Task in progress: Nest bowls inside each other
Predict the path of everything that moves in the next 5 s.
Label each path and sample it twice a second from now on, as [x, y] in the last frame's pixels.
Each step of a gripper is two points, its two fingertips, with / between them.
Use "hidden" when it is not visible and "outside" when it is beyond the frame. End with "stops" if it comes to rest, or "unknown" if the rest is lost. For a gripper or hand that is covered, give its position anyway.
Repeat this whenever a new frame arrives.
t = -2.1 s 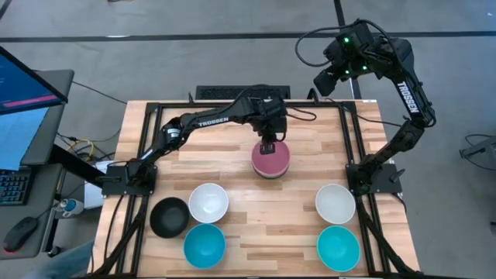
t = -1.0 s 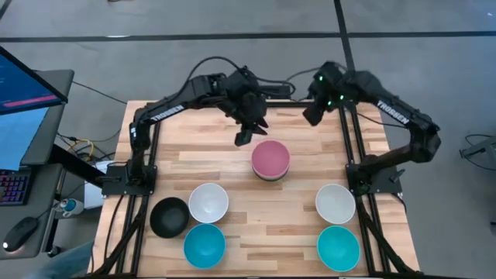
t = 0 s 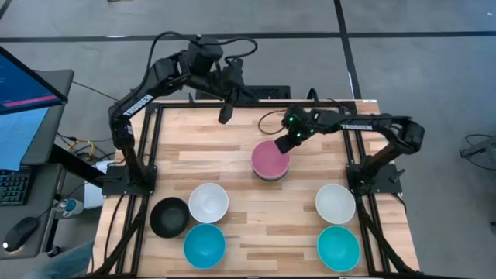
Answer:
pink bowl: [270, 159] [259, 169] stops
dark bowl: [270, 164] [259, 173] stops
white bowl: [208, 203] [208, 203] [208, 203] [208, 203] [208, 203] [208, 203] [210, 203] [208, 205] [209, 198] [222, 175] [243, 170]
robot's left gripper: [258, 101]/[258, 101] [256, 101]/[256, 101] [251, 127]/[251, 127] [202, 162]/[202, 162] [191, 171]/[192, 175] [194, 185]/[195, 192] [200, 188]/[201, 194] [203, 191]/[204, 196] [210, 184]/[210, 184] [225, 158]/[225, 158] [251, 155]/[251, 155]
robot's right gripper: [281, 146]/[281, 146] [271, 158]/[271, 158] [276, 132]/[278, 131] [323, 149]/[327, 146] [334, 162]/[342, 155] [333, 168]/[342, 160] [332, 167]/[341, 160] [331, 168]/[340, 161] [331, 168]/[340, 161] [331, 167]/[340, 160] [327, 151]/[337, 144]

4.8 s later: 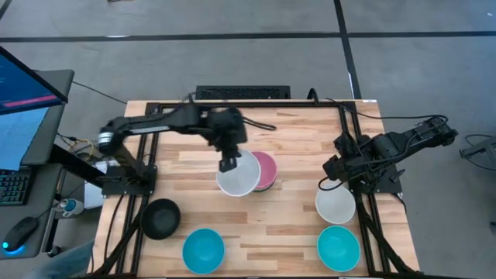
pink bowl: [257, 170] [257, 170] [256, 171] [253, 172] [246, 172] [241, 173] [241, 175] [241, 176] [241, 175] [243, 173] [245, 172]
dark bowl: [257, 174] [257, 174] [256, 175] [253, 175] [246, 175] [241, 177] [241, 178] [241, 179] [241, 178] [243, 176] [245, 175]
white bowl: [238, 173] [250, 166] [250, 170] [248, 170] [244, 168] [241, 169] [240, 171] [241, 173] [241, 171] [243, 169] [244, 168]
robot's left gripper: [241, 156]/[241, 156] [252, 150]/[252, 150] [251, 147]/[251, 147] [257, 153]/[257, 153] [249, 153]/[249, 153] [244, 157]/[244, 157] [244, 157]/[244, 159] [245, 150]/[244, 156] [245, 148]/[244, 152] [247, 150]/[247, 151] [246, 144]/[245, 150]
robot's right gripper: [329, 159]/[339, 152] [315, 155]/[323, 147] [312, 172]/[317, 164] [305, 172]/[308, 166] [292, 168]/[294, 164] [291, 166]/[294, 162] [296, 170]/[299, 166] [298, 166]/[302, 161] [304, 153]/[308, 149] [305, 155]/[309, 151] [307, 156]/[312, 152]

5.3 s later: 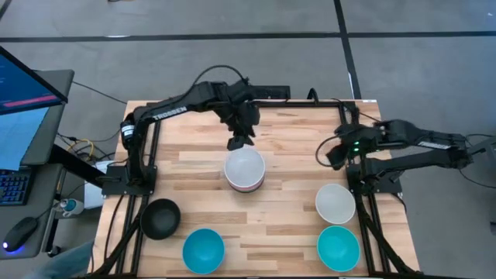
off-white bowl: [336, 204] [336, 204] [336, 204] [336, 204] [328, 206] [323, 208] [321, 211] [316, 207] [302, 191] [283, 172] [267, 163]
robot's left gripper: [255, 137]/[254, 145] [262, 133]/[260, 141] [262, 133]/[260, 141] [263, 132]/[261, 140] [260, 133]/[258, 141] [259, 134]/[257, 142] [259, 132]/[257, 140] [259, 131]/[257, 139] [256, 131]/[254, 139] [249, 129]/[247, 135] [226, 124]/[226, 127]
robot's right gripper: [325, 156]/[331, 151] [346, 174]/[353, 169] [337, 185]/[343, 180] [337, 189]/[345, 184] [331, 186]/[340, 183] [320, 192]/[328, 188] [320, 198]/[328, 194] [321, 195]/[325, 193] [315, 185]/[315, 185] [297, 161]/[298, 160] [265, 146]/[266, 144]

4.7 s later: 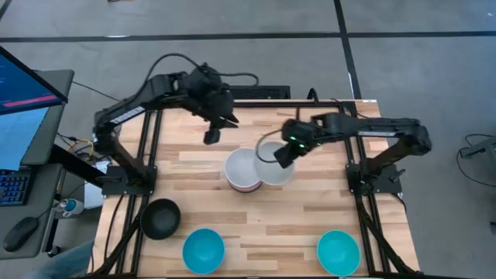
off-white bowl: [274, 164] [262, 163] [250, 162] [245, 164] stops
robot's left gripper: [238, 123]/[238, 127] [218, 124]/[218, 127] [210, 126]/[211, 128] [213, 123]/[214, 126] [213, 123]/[214, 126] [213, 123]/[213, 126] [213, 124]/[214, 127] [191, 160]/[191, 162] [159, 180]/[159, 183] [159, 188]/[159, 194] [160, 196]/[161, 204]
robot's right gripper: [285, 154]/[286, 153] [260, 151]/[260, 150] [257, 155]/[258, 154] [257, 155]/[258, 153] [256, 157]/[260, 153] [259, 157]/[263, 153] [254, 137]/[260, 131] [263, 117]/[269, 110] stops

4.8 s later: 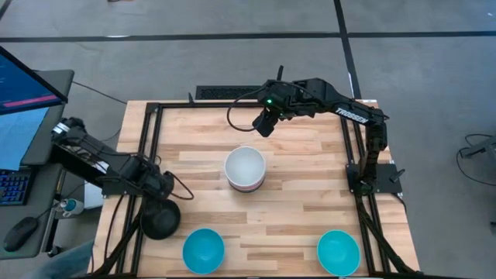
black bowl: [160, 219] [160, 216] [160, 213] [205, 171] [238, 155] [241, 167] [237, 170] stops
robot's left gripper: [160, 195]/[160, 204] [162, 198]/[162, 206] [159, 201]/[159, 202] [199, 155]/[199, 155] [237, 138]/[237, 138] [241, 151]/[241, 151] [235, 152]/[235, 153] [238, 150]/[238, 156] [237, 144]/[238, 149] [239, 147]/[239, 149] [241, 146]/[241, 147]
robot's right gripper: [263, 115]/[270, 108] [264, 115]/[270, 108] [269, 115]/[275, 108] [279, 121]/[285, 114] [300, 120]/[307, 116] [303, 123]/[310, 119] [303, 127]/[311, 122] stops

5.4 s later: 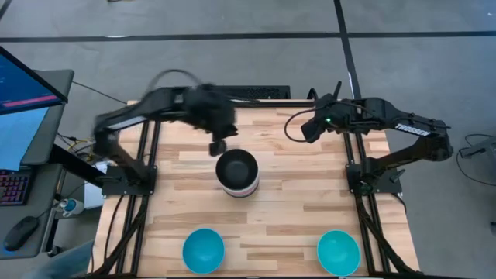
blue bowl: [204, 251] [204, 251] [204, 251] [204, 251] [202, 249] [214, 213] [226, 178] [233, 166] [235, 169] stops
robot's left gripper: [237, 130]/[237, 133] [200, 190]/[200, 193] [192, 216]/[191, 226] [199, 224]/[199, 235] [204, 227]/[204, 230] [216, 180]/[216, 180] [231, 144]/[231, 144] [232, 151]/[232, 151] [236, 152]/[236, 153] [233, 154]/[233, 156] [231, 152]/[231, 155]
robot's right gripper: [309, 122]/[317, 117] [313, 121]/[320, 116] [309, 125]/[315, 121] [309, 127]/[315, 122] [313, 128]/[319, 124] [322, 127]/[328, 123] stops

